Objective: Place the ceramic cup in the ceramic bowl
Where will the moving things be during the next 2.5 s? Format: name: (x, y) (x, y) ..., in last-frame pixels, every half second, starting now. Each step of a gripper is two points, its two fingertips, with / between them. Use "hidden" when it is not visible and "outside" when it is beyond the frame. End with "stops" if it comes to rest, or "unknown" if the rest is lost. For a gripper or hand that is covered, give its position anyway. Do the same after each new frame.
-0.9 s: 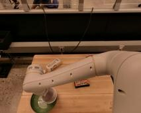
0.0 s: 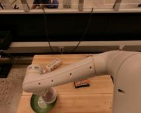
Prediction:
white ceramic cup: (49, 96) (49, 95) (48, 95) (48, 95) (47, 95) (44, 94)
robot's right gripper: (44, 96)/(40, 95) (44, 96)/(40, 95) (43, 96)/(39, 96) (42, 97)/(40, 96) (47, 97)/(35, 96) (49, 97)/(32, 96)

